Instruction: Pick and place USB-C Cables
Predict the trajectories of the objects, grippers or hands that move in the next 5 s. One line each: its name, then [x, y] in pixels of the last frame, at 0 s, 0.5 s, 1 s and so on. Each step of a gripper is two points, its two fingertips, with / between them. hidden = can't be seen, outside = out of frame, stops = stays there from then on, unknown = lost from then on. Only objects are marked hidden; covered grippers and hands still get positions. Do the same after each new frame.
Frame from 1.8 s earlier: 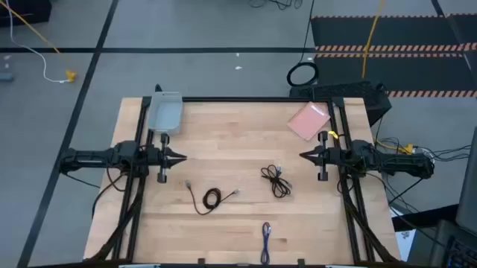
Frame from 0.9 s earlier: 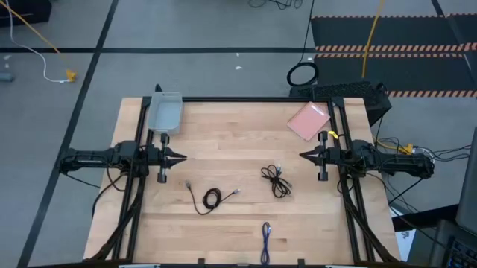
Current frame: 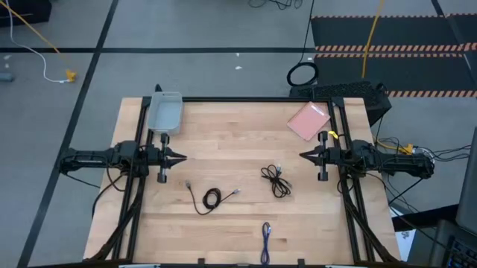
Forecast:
robot's left gripper: [187, 158]/[187, 160] [187, 158]/[187, 160] [187, 158]/[187, 160] [187, 158]/[187, 160] [187, 158]/[187, 160] [187, 158]/[187, 160] [187, 158]/[187, 160] [176, 148]/[175, 150] [163, 136]/[162, 138] [152, 119]/[151, 121] [147, 110]/[147, 112]
robot's right gripper: [300, 155]/[300, 155] [300, 155]/[300, 155] [300, 155]/[300, 155] [302, 153]/[302, 153] [312, 142]/[312, 142] [314, 129]/[314, 129] [314, 119]/[314, 119] stops

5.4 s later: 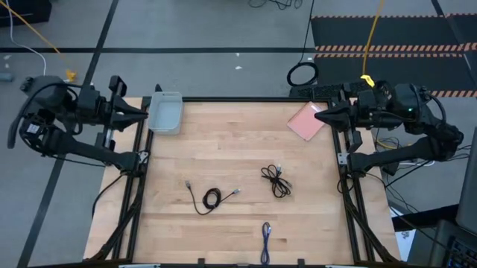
robot's left gripper: [152, 114]/[152, 116] [160, 117]/[160, 119] [176, 124]/[175, 126] [187, 130]/[187, 132] [189, 131]/[189, 133] [189, 132]/[188, 134] [189, 133]/[188, 135] [192, 134]/[192, 136] [197, 136]/[197, 138] stops
robot's right gripper: [311, 117]/[311, 117] [288, 118]/[288, 118] [277, 130]/[277, 130] [281, 144]/[281, 144] [286, 150]/[286, 150] [287, 162]/[287, 162] [282, 171]/[282, 171] [277, 182]/[281, 178] [273, 188]/[279, 181] stops

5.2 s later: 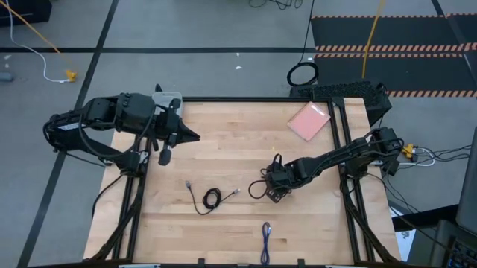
bundled black USB cable: [277, 181] [276, 181] [274, 182] [269, 177] [265, 173] [262, 169] [256, 165] [257, 166] stops
robot's left gripper: [200, 137]/[200, 139] [200, 137]/[200, 139] [200, 137]/[200, 139] [200, 138]/[200, 140] [204, 146]/[204, 148] [216, 153]/[216, 155] [217, 172]/[217, 174] [217, 170]/[217, 172] [219, 162]/[219, 164] [228, 164]/[228, 165] [234, 165]/[233, 171]
robot's right gripper: [275, 187]/[278, 183] [275, 187]/[278, 183] [278, 186]/[279, 184] [275, 185]/[275, 185] [273, 179]/[273, 179] [268, 173]/[268, 172] [258, 169]/[258, 169] stops

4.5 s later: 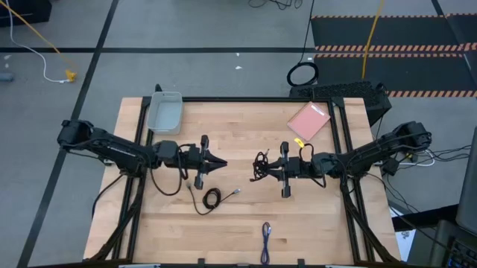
bundled black USB cable: [260, 167] [260, 167] [252, 169] [249, 167] [248, 167] [248, 167] [249, 166] [250, 167] [249, 168] [248, 170] [240, 163]
robot's left gripper: [228, 164]/[228, 165] [234, 165]/[233, 171] [247, 162]/[245, 178] [246, 155]/[245, 177] [247, 157]/[246, 176] [247, 161]/[246, 172] [247, 162]/[247, 164] [247, 163]/[247, 163] [247, 165]/[246, 166] [245, 167]/[245, 168] [238, 160]/[238, 160]
robot's right gripper: [259, 168]/[259, 167] [258, 168]/[258, 167] [250, 170]/[250, 170] [246, 169]/[246, 168] [246, 168]/[246, 167] [246, 168]/[246, 167] [246, 168]/[246, 167] [246, 169]/[246, 166] [249, 175]/[249, 165] [257, 178]/[257, 166] [269, 182]/[268, 169]

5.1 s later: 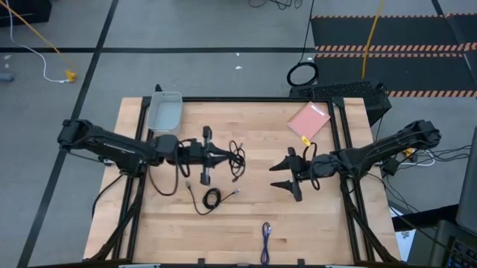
bundled black USB cable: [237, 160] [204, 136] [185, 117] [169, 100] [154, 91] [155, 100] [156, 106] [158, 109] [161, 109] [164, 115] [165, 118]
robot's left gripper: [234, 155]/[234, 156] [201, 128]/[201, 129] [177, 111]/[177, 111] [166, 95]/[166, 95] [160, 76]/[160, 76] [158, 82]/[158, 83] [159, 92]/[160, 93] [159, 95]/[160, 95] [163, 96]/[164, 96] [165, 103]/[166, 104] [167, 111]/[168, 112]
robot's right gripper: [270, 183]/[269, 170] [270, 184]/[269, 170] [269, 173]/[270, 159] stops

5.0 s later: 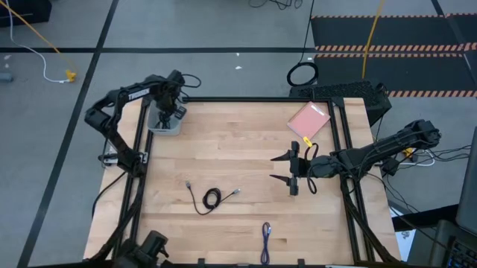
robot's left gripper: [167, 111]/[168, 112] [167, 110]/[170, 112] [168, 106]/[171, 109] [186, 135]/[188, 138] [204, 180]/[204, 184] [208, 200]/[207, 205] [195, 190]/[193, 195] [199, 200]/[197, 205] [210, 202]/[207, 206] [213, 206]/[211, 211] [212, 208]/[211, 213]
robot's right gripper: [270, 174]/[271, 160] [270, 174]/[271, 160] [270, 174]/[271, 160] [270, 174]/[271, 160] [272, 177]/[273, 164] [275, 187]/[275, 173] stops

